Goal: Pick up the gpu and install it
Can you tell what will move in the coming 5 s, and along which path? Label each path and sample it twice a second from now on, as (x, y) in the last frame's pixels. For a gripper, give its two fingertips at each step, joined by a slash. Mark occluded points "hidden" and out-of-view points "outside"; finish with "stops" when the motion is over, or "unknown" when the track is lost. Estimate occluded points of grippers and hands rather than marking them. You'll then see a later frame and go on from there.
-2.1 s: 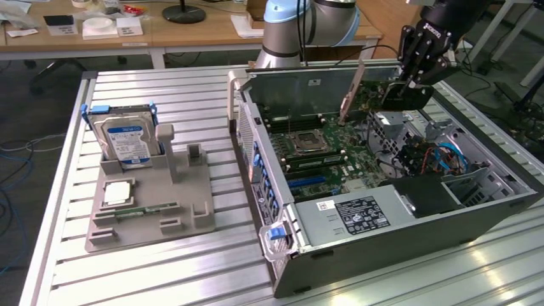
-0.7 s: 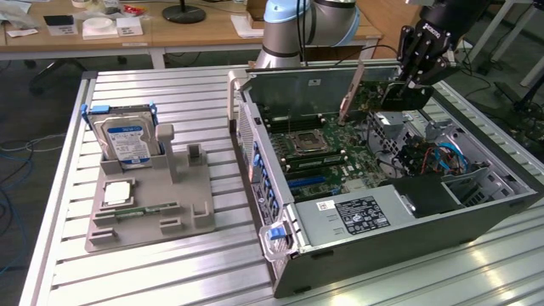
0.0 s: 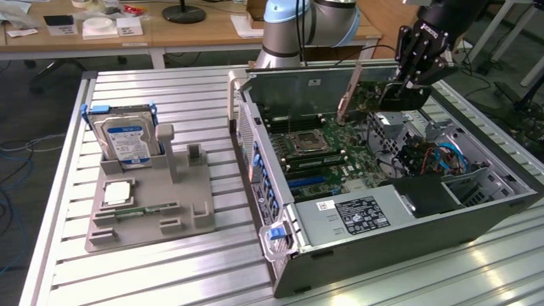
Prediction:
graphics card: (384, 95) (383, 96) (382, 96) (380, 97) (378, 97) (376, 98) (375, 99) (373, 102) (371, 104) (369, 106) (367, 107)
gripper: (396, 90)/(400, 96) (395, 90)/(399, 96) (394, 90)/(398, 96) (391, 91)/(395, 97) (389, 91)/(393, 97) (387, 92)/(391, 97) (386, 94)/(390, 100) (384, 96)/(388, 102) (382, 98)/(385, 104) (379, 101)/(383, 107) (377, 103)/(381, 109)

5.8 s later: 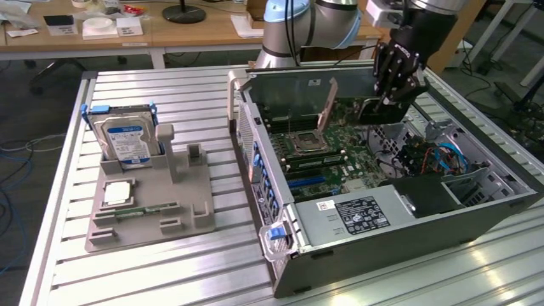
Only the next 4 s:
graphics card: (364, 110) (363, 113) (362, 115) (360, 117) (359, 118) (359, 119) stops
gripper: (375, 105)/(379, 111) (375, 107)/(379, 113) (374, 108)/(378, 114) (372, 110)/(376, 116) (371, 112)/(374, 118) (369, 114)/(373, 120) stops

